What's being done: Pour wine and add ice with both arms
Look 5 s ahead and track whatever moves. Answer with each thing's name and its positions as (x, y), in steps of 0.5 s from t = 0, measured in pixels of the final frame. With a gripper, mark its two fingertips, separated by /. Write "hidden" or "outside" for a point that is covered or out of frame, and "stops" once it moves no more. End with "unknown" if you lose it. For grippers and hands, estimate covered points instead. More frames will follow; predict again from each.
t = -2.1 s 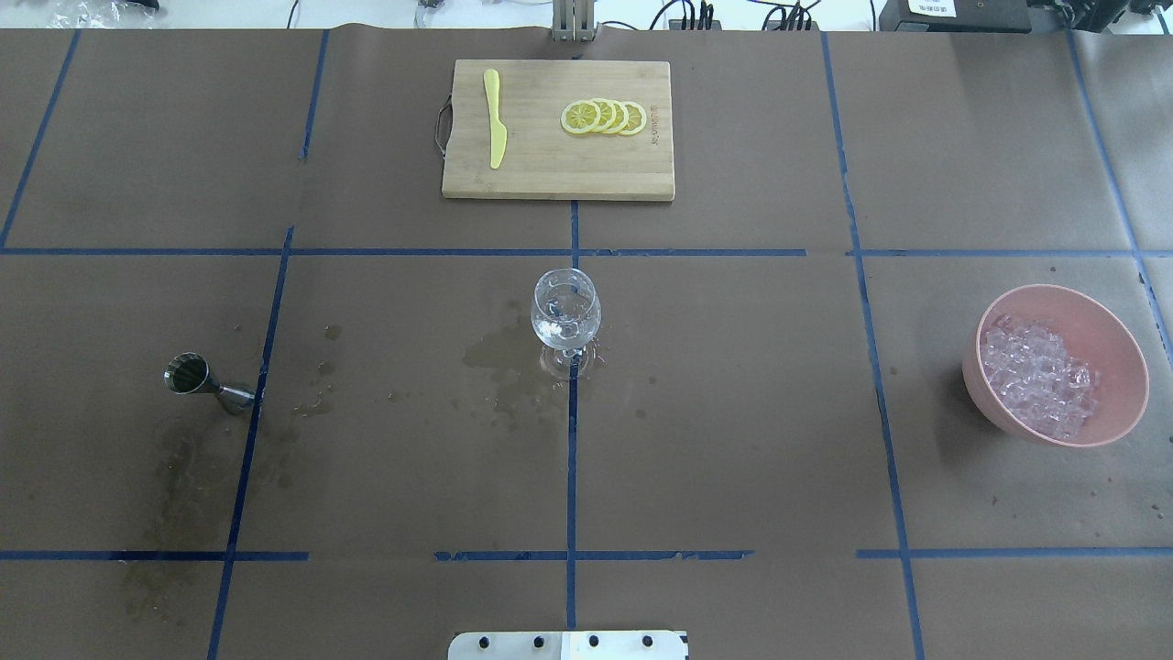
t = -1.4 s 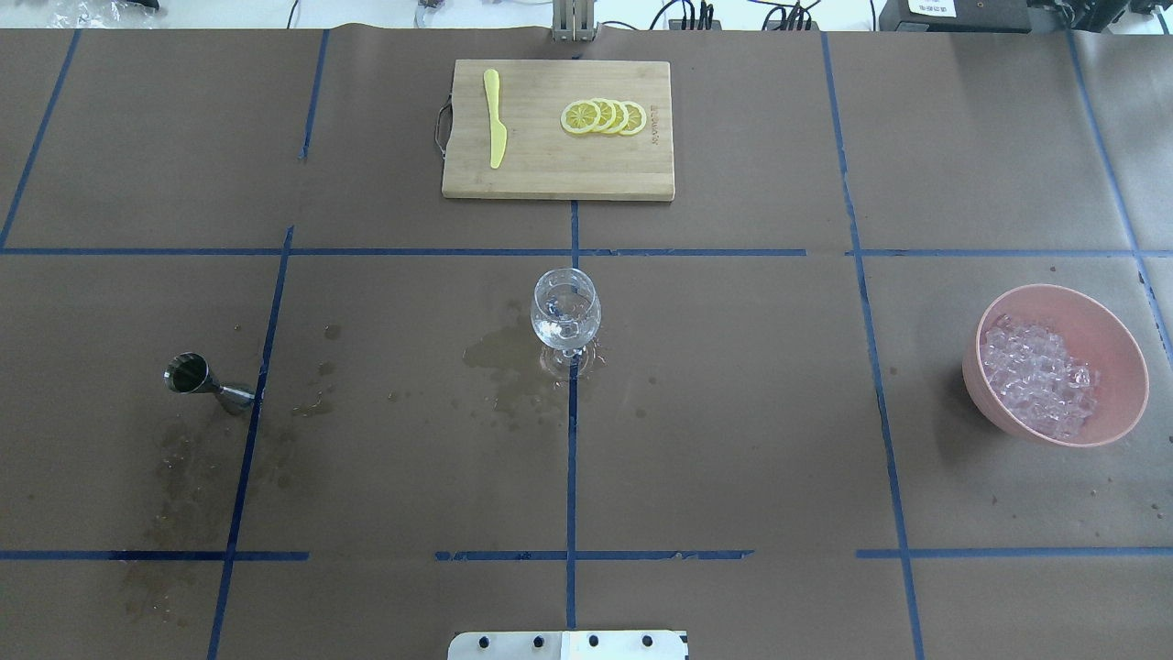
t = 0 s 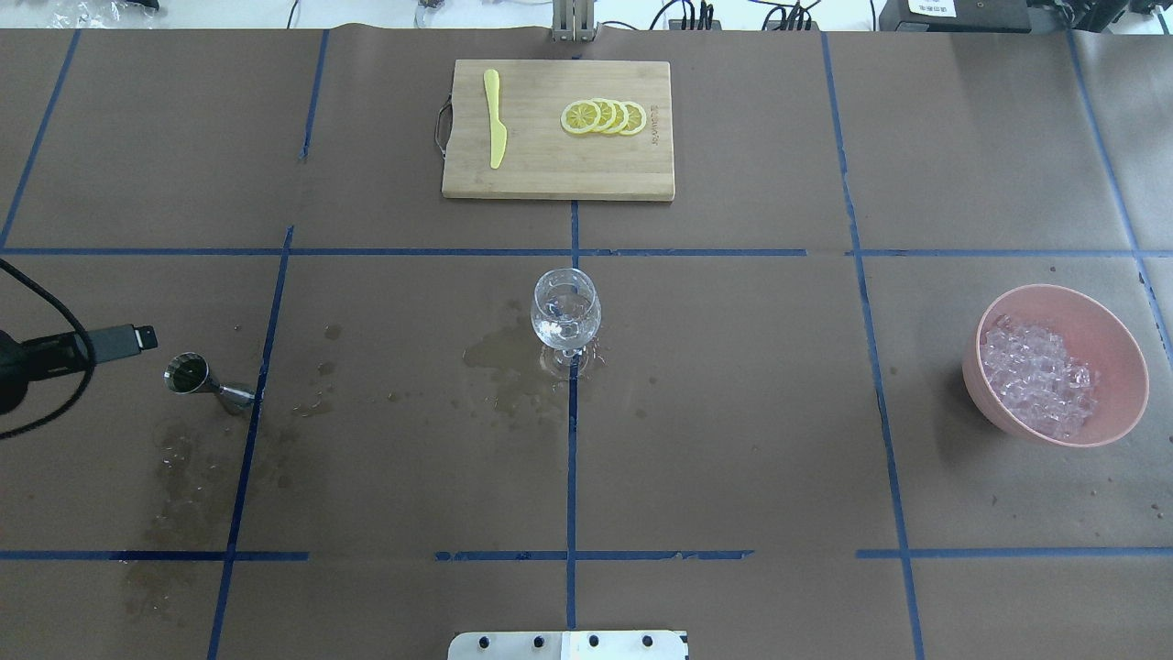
robot's left gripper: (79, 352)/(152, 338) (141, 411)/(213, 397) (146, 398)/(219, 389) (150, 371)/(222, 363) (164, 377)/(234, 369) (174, 387)/(241, 380) (188, 384)/(236, 380) (196, 383)/(236, 380) (204, 382)/(233, 379) (213, 374)/(230, 372) (207, 366)/(224, 365)

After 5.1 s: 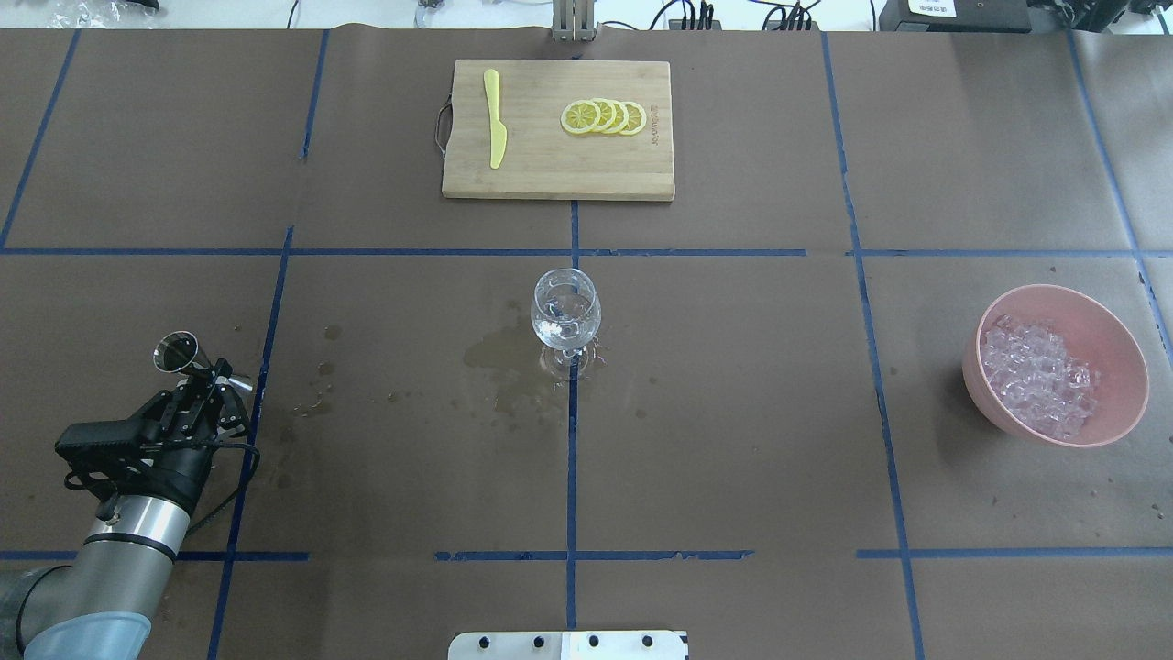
steel jigger: (202, 365) (218, 347) (252, 326) (307, 311) (341, 287) (370, 270) (403, 260) (436, 250) (468, 256) (489, 267) (498, 270)
robot's left gripper: (209, 365)/(226, 363) (219, 344)/(237, 343) (267, 321)/(284, 320) (323, 308)/(341, 308) (349, 289)/(368, 290) (361, 251)/(381, 254) (379, 231)/(400, 235) (429, 242)/(449, 248) (463, 265)/(482, 272) (480, 274)/(498, 282) (481, 270)/(498, 281)
robot's right gripper: outside outside outside outside outside outside outside outside (1148, 199)/outside (1102, 223)/(1171, 239) (1090, 231)/(1161, 245)

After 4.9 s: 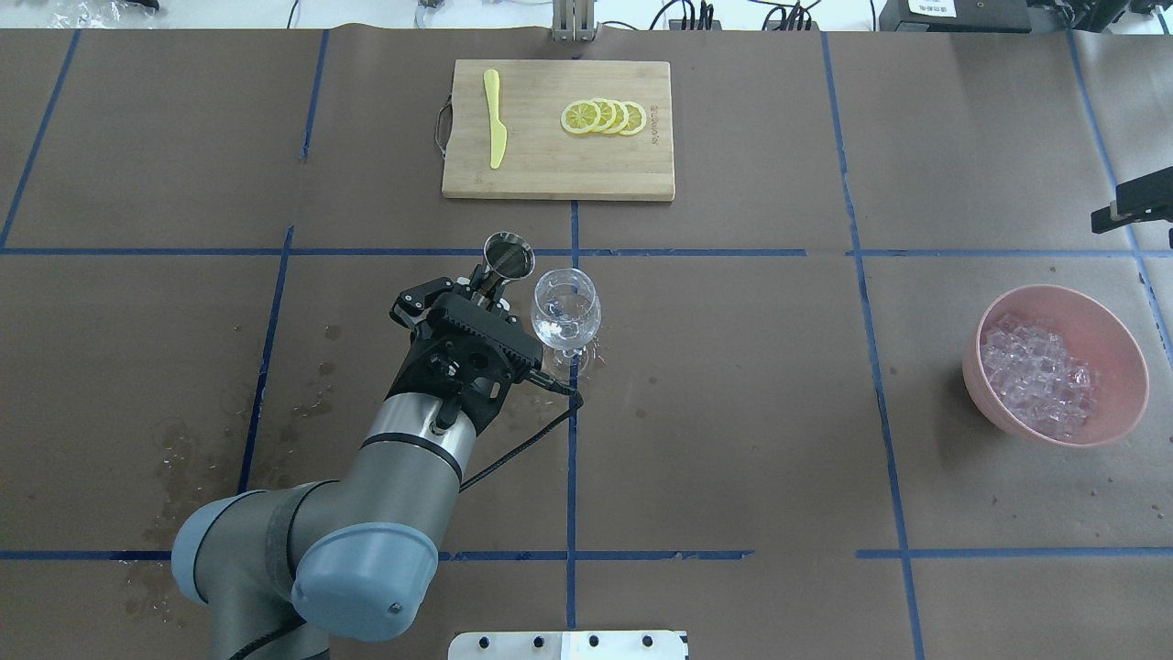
steel jigger: (499, 271) (494, 263) (489, 260) (486, 255) (485, 253) (494, 261) (503, 270) (508, 271) (499, 265) (433, 274) (315, 290)
robot's left gripper: (481, 271)/(498, 281) (475, 253)/(490, 265) (475, 248)/(487, 262) (474, 239)/(484, 253) (474, 233)/(480, 247) (479, 238)/(482, 253) (501, 255)/(503, 269) (500, 252)/(505, 266) (492, 246)/(502, 260) (420, 260)/(431, 272) (265, 282)/(281, 293)
robot's right gripper: (1090, 231)/(1161, 245) (1088, 231)/(1159, 245) (1086, 244)/(1158, 256) (1082, 251)/(1155, 263) (1073, 254)/(1146, 268) (1061, 263)/(1133, 278) (1066, 268)/(1139, 283) stops

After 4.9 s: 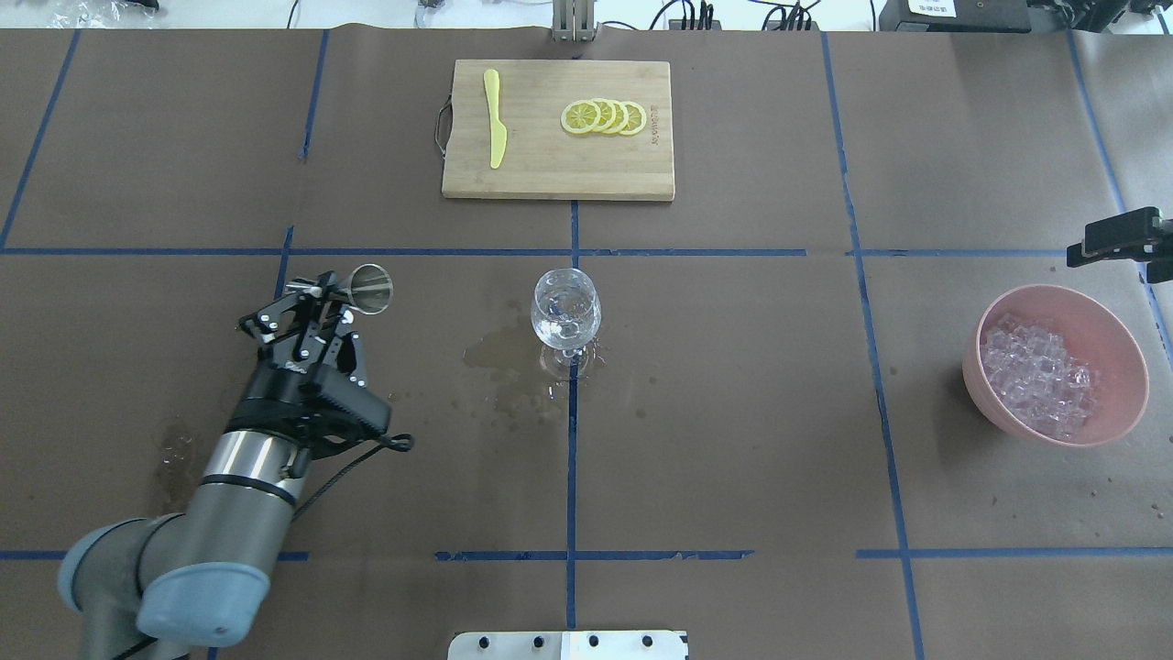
steel jigger: (345, 290) (169, 289) (126, 286) (123, 287) (121, 288) (122, 289) (122, 289) (124, 298) (133, 316) (157, 333) (173, 346)
clear ice cube: (1061, 368) (1061, 368) (1061, 368) (1061, 368) (1061, 368) (1061, 368) (1061, 368) (1066, 362) (1074, 347) (1077, 333) (1076, 320)
robot's left gripper: (293, 280)/(308, 291) (163, 270)/(182, 282) (126, 265)/(147, 276) (122, 266)/(143, 277) (122, 267)/(143, 278) (122, 268)/(144, 279) (124, 269)/(145, 280) (130, 285)/(151, 294) (139, 305)/(158, 310) (167, 327)/(184, 330) (190, 343)/(207, 346)
robot's right gripper: (1068, 265)/(1141, 280) (1072, 290)/(1145, 299) (1032, 325)/(1102, 331) (1008, 353)/(1078, 355) (1008, 366)/(1070, 367) (1025, 371)/(1052, 371) (1038, 373)/(1061, 373) (1053, 359)/(1076, 360) (1057, 343)/(1080, 344) (1063, 326)/(1086, 328) (1056, 311)/(1078, 313)

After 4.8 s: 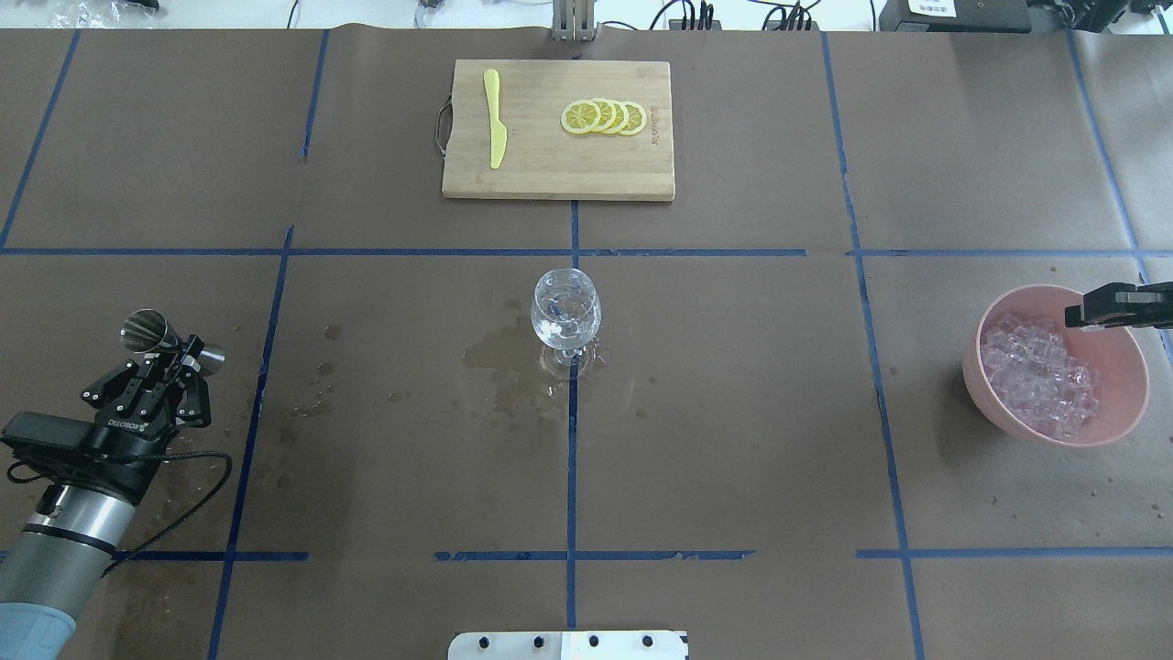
steel jigger: (170, 343) (177, 350) (184, 358) (194, 361) (198, 364) (207, 368) stops
clear ice cube: (1080, 325) (1072, 313) (1064, 302) (1054, 293) (1053, 293) (1051, 293) (1038, 283) (1026, 274) (1019, 271) (952, 258) (880, 250)
robot's left gripper: (186, 340)/(203, 342) (192, 346)/(208, 349) (193, 352)/(209, 355) (204, 355)/(220, 358) (203, 355)/(223, 358) (190, 355)/(234, 364) (185, 362)/(253, 378) (178, 371)/(245, 390) (153, 385)/(218, 410) (111, 422)/(172, 453) (103, 467)/(157, 500)
robot's right gripper: (1060, 318)/(1083, 320) (1052, 305)/(1074, 307) (1047, 298)/(1069, 300) (1037, 290)/(1059, 292) (1036, 289)/(1057, 291) (1033, 289)/(1054, 292) (1012, 276)/(1033, 280) (1007, 271)/(1028, 275) (1003, 267)/(1023, 271) (940, 241)/(958, 249) (849, 247)/(868, 256)

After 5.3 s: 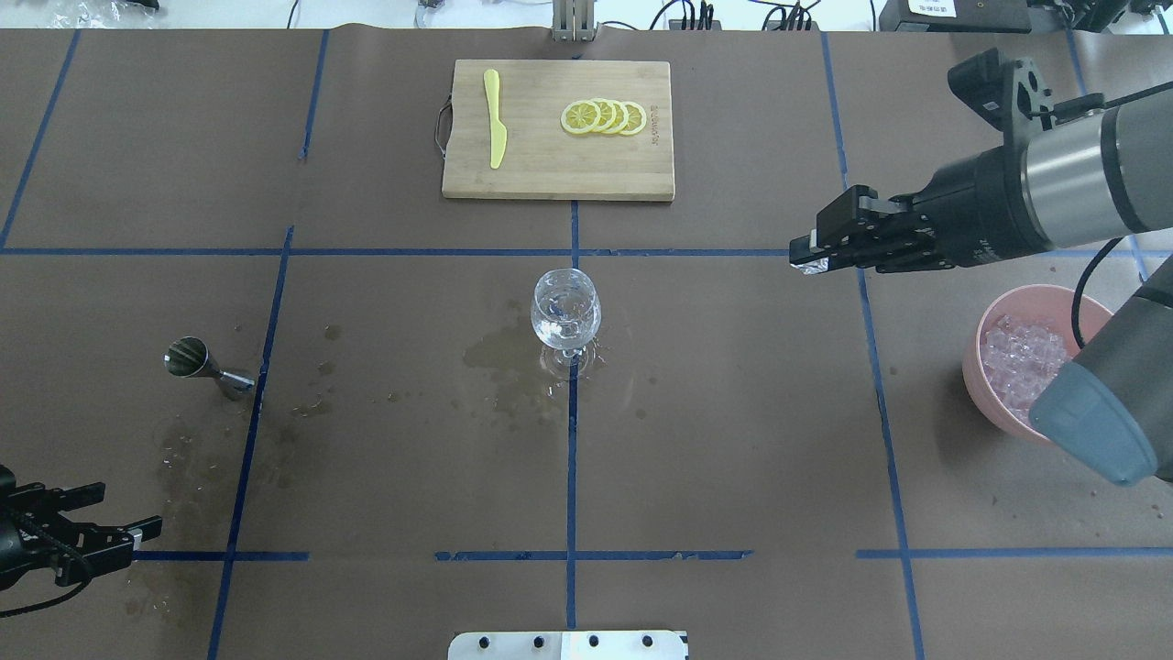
clear ice cube: (812, 264) (720, 286) (681, 298) (616, 295) (572, 284) (565, 293) (565, 307) stops
robot's left gripper: (106, 492)/(159, 525) (109, 511)/(169, 534) (116, 501)/(178, 516) (113, 491)/(176, 502) (101, 499)/(167, 509) (95, 454)/(164, 466) (62, 331)/(136, 348) outside/(68, 230) outside outside outside
robot's right gripper: (789, 257)/(809, 265) (701, 276)/(722, 283) (632, 299)/(656, 305) (587, 284)/(611, 290) (557, 275)/(581, 280) (552, 281)/(577, 287) (543, 276)/(595, 289) (583, 237)/(659, 258) (718, 204)/(793, 209) (922, 188)/(997, 176) (1123, 197)/outside

